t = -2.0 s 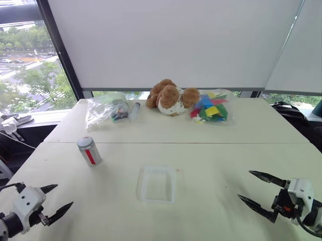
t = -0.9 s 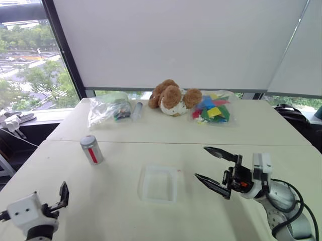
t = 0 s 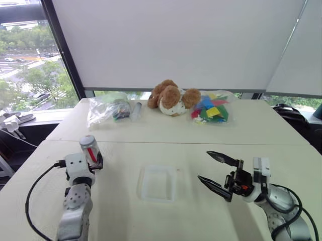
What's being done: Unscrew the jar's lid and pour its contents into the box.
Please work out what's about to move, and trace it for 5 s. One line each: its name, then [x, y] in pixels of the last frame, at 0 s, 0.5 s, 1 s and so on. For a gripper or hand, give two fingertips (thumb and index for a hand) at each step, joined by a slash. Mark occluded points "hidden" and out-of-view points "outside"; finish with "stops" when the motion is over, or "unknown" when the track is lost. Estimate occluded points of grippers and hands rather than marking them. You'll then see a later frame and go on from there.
silver jar with red stripe: [91, 151] [91, 151] [93, 150] [119, 149] [151, 161] [154, 162] [159, 170] [160, 174] [155, 155] [159, 158] [158, 159]
grey lid with red mark: [87, 141] [87, 141] [90, 140] [115, 137] [149, 147] [153, 149] [158, 156] [159, 160] [154, 142] [158, 144] [157, 145]
left gripper: [76, 154]/[100, 152] [80, 146]/[104, 144] [83, 146]/[100, 145] [117, 143]/[128, 150] [153, 151]/[160, 165] [157, 153]/[164, 168] [162, 158]/[168, 178] [164, 161]/[168, 184] [158, 146]/[163, 160] [163, 150]/[169, 163] [162, 150]/[168, 164]
right gripper: [206, 152]/[198, 176] [206, 152]/[197, 175] [207, 152]/[197, 175] [184, 130]/[172, 151] [156, 129]/[147, 150] [150, 139]/[142, 157] [150, 147]/[153, 167] [151, 144]/[160, 173] [154, 128]/[147, 153] [149, 126]/[139, 150] [147, 126]/[139, 150]
human hand: outside [291, 125]/[292, 129] outside [284, 119]/[281, 117] [312, 147]/[307, 144] outside outside outside outside outside outside

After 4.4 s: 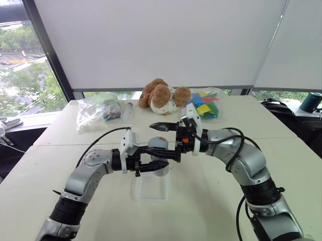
silver jar with red stripe: [159, 158] [159, 159] [158, 160] [157, 162] [158, 162] [157, 162] [157, 163] [157, 164] [157, 164] [150, 159] [140, 156]
grey lid with red mark: [158, 144] [157, 145] [156, 146] [156, 147] [156, 147] [156, 148] [157, 147] [166, 136] [175, 126] [221, 157] [234, 174]
left gripper: [163, 150]/[169, 163] [162, 150]/[168, 164] [161, 151]/[167, 165] [160, 152]/[167, 167] [161, 152]/[167, 167] [160, 152]/[166, 167] [160, 154]/[166, 169] [160, 154]/[166, 170] [160, 155]/[166, 171] [154, 151]/[160, 165] [144, 148]/[150, 161]
right gripper: [149, 126]/[139, 150] [147, 126]/[139, 150] [146, 127]/[138, 151] [144, 129]/[137, 152] [148, 130]/[142, 152] [159, 130]/[156, 151] [165, 129]/[165, 148] [167, 125]/[167, 140] [168, 120]/[168, 131] [217, 150]/[211, 159] [239, 157]/[227, 169]

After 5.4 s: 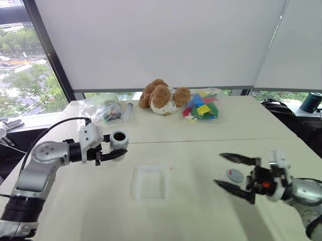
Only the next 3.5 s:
silver jar with red stripe: [119, 146] [126, 141] [127, 136] [128, 132] [122, 137] [98, 148] [74, 159] [66, 162]
left gripper: [123, 138]/[128, 151] [133, 130]/[130, 146] [132, 126]/[133, 142] [132, 122]/[135, 139] [120, 127]/[133, 138] [93, 142]/[110, 148] [67, 158]/[86, 159] [56, 166]/[78, 166]
right gripper: [219, 154]/[213, 180] [195, 158]/[191, 185] [197, 159]/[191, 185] [199, 161]/[192, 185] [201, 160]/[194, 184] [201, 157]/[193, 181] [201, 154]/[193, 178] [203, 155]/[196, 179]

